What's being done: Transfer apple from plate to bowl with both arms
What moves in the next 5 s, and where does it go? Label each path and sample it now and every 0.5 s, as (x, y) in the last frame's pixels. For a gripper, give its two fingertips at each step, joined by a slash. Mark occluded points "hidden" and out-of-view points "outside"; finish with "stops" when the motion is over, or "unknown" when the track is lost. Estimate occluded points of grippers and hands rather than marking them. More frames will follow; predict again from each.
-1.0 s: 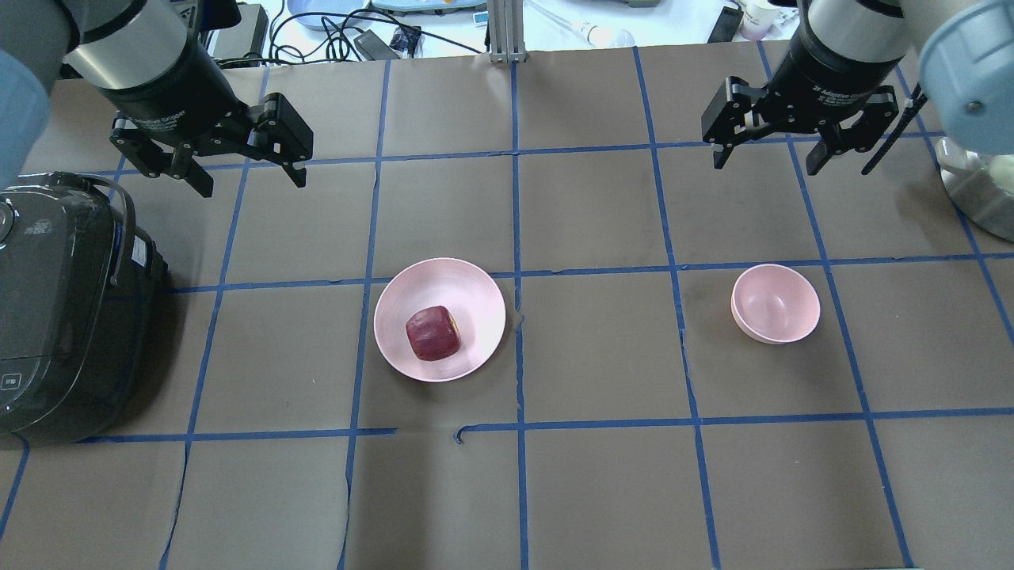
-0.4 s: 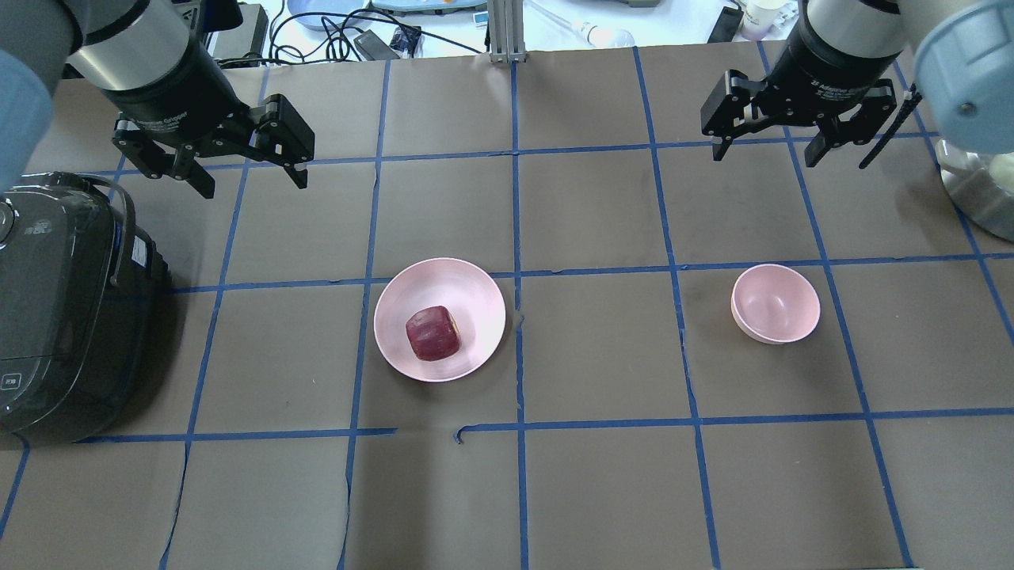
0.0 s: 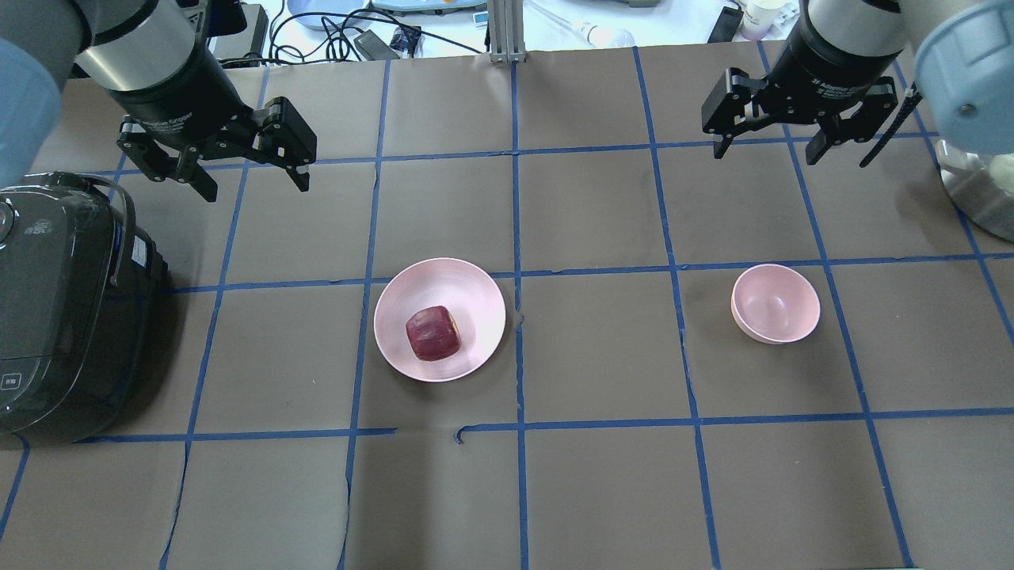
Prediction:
robot's left gripper: (219, 195)/(303, 185) (221, 198)/(306, 188) (222, 193)/(306, 184) (222, 191)/(307, 182) (222, 192)/(307, 183) (263, 202)/(346, 193) (351, 219)/(425, 207) (382, 275)/(447, 263) (395, 307)/(454, 291) (401, 318)/(458, 302) (403, 335)/(458, 318)
robot's right gripper: (720, 151)/(804, 157) (721, 159)/(804, 165) (724, 169)/(805, 176) (728, 176)/(812, 184) (729, 183)/(811, 187) (795, 200)/(869, 204) (784, 249)/(850, 252) (783, 276)/(844, 274) (779, 279)/(838, 277) (771, 291)/(827, 290) (771, 307)/(812, 306)

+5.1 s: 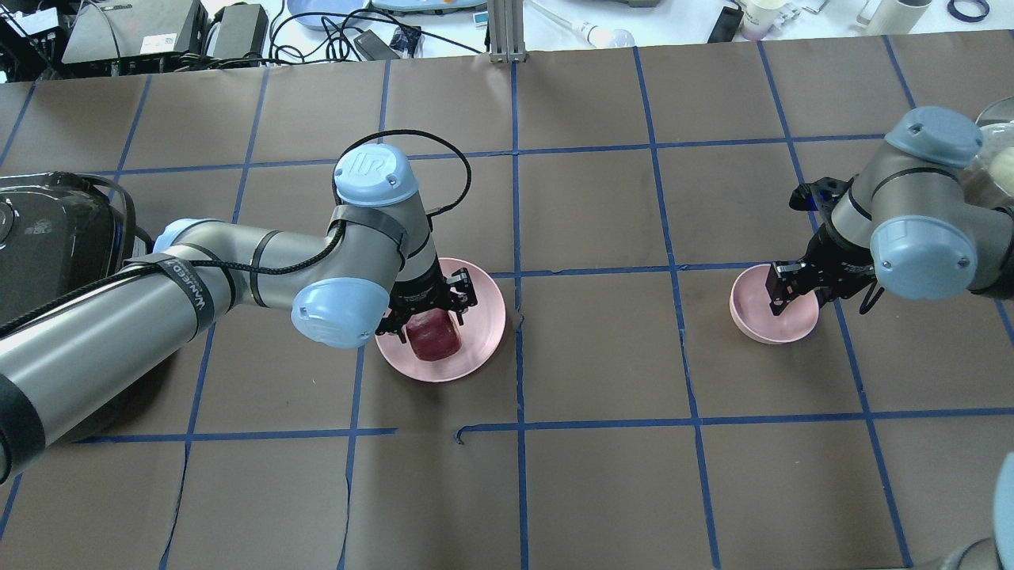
red apple: (433, 334) (440, 300) (448, 265) (463, 238) (496, 250) (534, 276) (567, 315) (585, 314) stops
small pink bowl: (775, 304) (715, 300) (656, 295) (606, 304) (589, 314) (581, 320) stops
robot's left gripper: (405, 337)/(458, 320) (417, 328)/(459, 313) (424, 274)/(468, 258) (439, 240)/(486, 223) (458, 242)/(506, 224) (505, 280)/(553, 262) (541, 324)/(586, 305) (559, 319)/(599, 299) (559, 324)/(598, 305) (551, 311)/(607, 286) (522, 253)/(593, 240)
robot's right gripper: (773, 307)/(810, 307) (791, 298)/(794, 298) (712, 287)/(714, 287) (635, 310)/(637, 310) (615, 321)/(619, 322) (627, 286)/(677, 290) (682, 227)/(750, 233) (710, 187)/(785, 192) (711, 180)/(788, 185) (715, 180)/(792, 185) (737, 173)/(819, 174)

